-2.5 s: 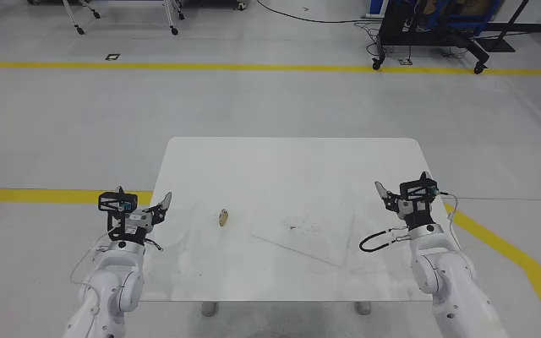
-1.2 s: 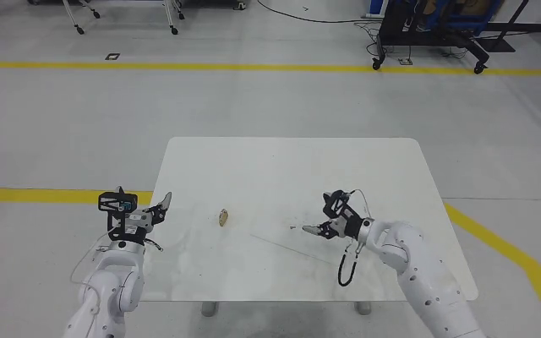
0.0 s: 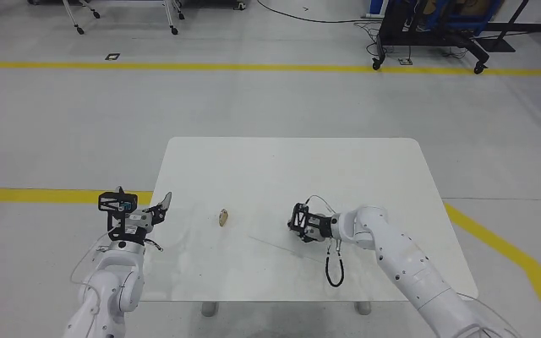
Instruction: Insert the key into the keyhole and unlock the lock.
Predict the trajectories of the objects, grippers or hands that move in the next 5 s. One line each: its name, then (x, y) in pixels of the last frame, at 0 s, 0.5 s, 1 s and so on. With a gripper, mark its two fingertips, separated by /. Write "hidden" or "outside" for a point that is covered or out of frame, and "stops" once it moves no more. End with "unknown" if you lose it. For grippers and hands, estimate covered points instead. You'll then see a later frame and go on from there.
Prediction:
small silver key: hidden hidden (285, 202) (273, 202) (259, 202) (248, 204) (242, 206) (240, 206) (238, 207) (239, 214) (241, 222)
robot's left gripper: (122, 189)/(176, 195) (122, 189)/(176, 195) (124, 188)/(178, 194) (141, 179)/(191, 187) (206, 188)/(222, 208) (230, 199)/(234, 216) (236, 204)/(239, 215) (239, 208)/(241, 214) (239, 208)/(239, 208) (237, 214)/(237, 214) (240, 223)/(240, 224)
robot's right gripper: (288, 229)/(289, 228) (290, 217)/(290, 216) (287, 205)/(287, 205) (281, 196)/(281, 195) (264, 197)/(264, 197) (250, 198)/(250, 198) (243, 201)/(243, 201) (240, 203)/(240, 202) (237, 207)/(237, 207) (247, 222)/(244, 208) (247, 231)/(247, 220)

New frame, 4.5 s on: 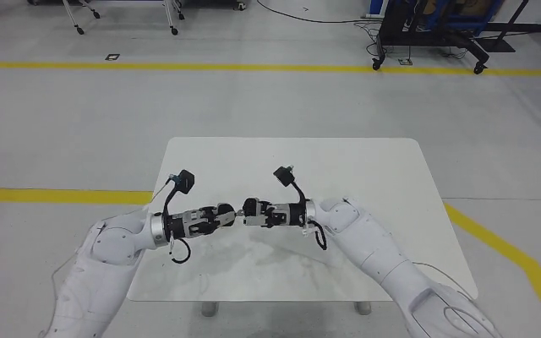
small silver key: (239, 214) (241, 222) (242, 225) (267, 209) (288, 197) (290, 196) (290, 196) (290, 196) (290, 194) (284, 183) (271, 166)
brass padlock: hidden (223, 217) (223, 217) (223, 217) (223, 217) (223, 217) (223, 216) (228, 211) (238, 200) (244, 196) (244, 195)
robot's left gripper: (237, 214)/(237, 214) (240, 223)/(240, 224) (240, 225)/(241, 225) (216, 209)/(230, 234) (211, 208)/(238, 238) (219, 212)/(233, 223) (225, 215)/(227, 217) (223, 215)/(224, 215) (237, 190)/(238, 191) (247, 197)/(248, 197) (242, 190)/(242, 189)
robot's right gripper: (247, 222)/(244, 208) (247, 231)/(247, 220) (241, 228)/(242, 228) (263, 209)/(263, 209) (292, 200)/(292, 200) (292, 200)/(292, 200) (292, 200)/(292, 200) (292, 200)/(292, 200) (292, 200)/(292, 200) (292, 181)/(292, 181) (274, 169)/(274, 169)

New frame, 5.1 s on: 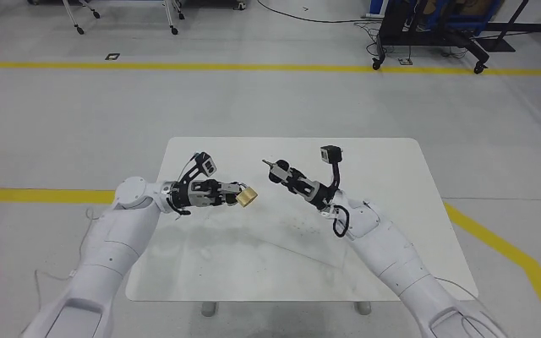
small silver key: (268, 163) (252, 176) (256, 177) (257, 174) (258, 173) (258, 181) (258, 193) (257, 192) stops
brass padlock: (244, 195) (240, 193) (227, 184) (235, 182) (240, 182) (246, 185) (249, 185) stops
robot's left gripper: (241, 189)/(241, 189) (243, 188)/(243, 187) (233, 175)/(233, 175) (247, 176)/(247, 176) (248, 176)/(248, 176) (255, 181)/(255, 181) stops
robot's right gripper: (270, 167)/(270, 167) (252, 182)/(252, 182) (259, 181)/(259, 181) (261, 176)/(261, 176) (263, 174)/(262, 174) (261, 184)/(261, 184) (260, 195)/(260, 195) (259, 192)/(259, 193) (260, 190)/(260, 190) (257, 190)/(258, 190) (256, 183)/(258, 188)

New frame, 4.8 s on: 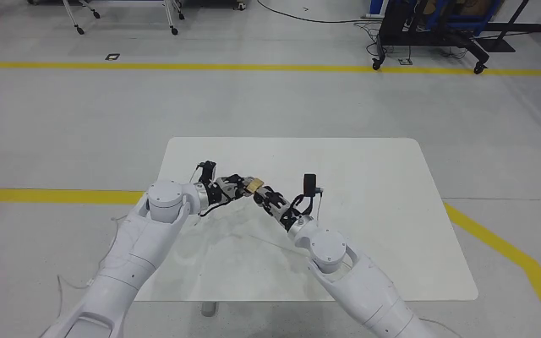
small silver key: (257, 188) (255, 187) (253, 185) (252, 184) (250, 183) (258, 178) (260, 179) (251, 198) (251, 218) (251, 221) (249, 223)
brass padlock: (253, 184) (250, 183) (248, 179) (247, 176) (245, 173) (250, 172) (251, 174) (247, 189) (246, 210) (245, 214) (244, 215)
robot's left gripper: (256, 182)/(256, 181) (253, 177)/(253, 177) (250, 165)/(250, 164) (249, 165)/(249, 164) (249, 165)/(249, 165) (252, 166)/(252, 166) (249, 166)/(249, 166) (250, 170)/(250, 170) (246, 208)/(246, 208) (241, 213)/(253, 208) (239, 205)/(260, 189)
robot's right gripper: (257, 187)/(257, 187) (259, 174)/(262, 197) (259, 176)/(252, 203) (251, 183)/(248, 192) (250, 184)/(249, 186) (257, 176)/(257, 176) (262, 175)/(262, 175) (296, 165)/(279, 196) (310, 165)/(289, 199) stops

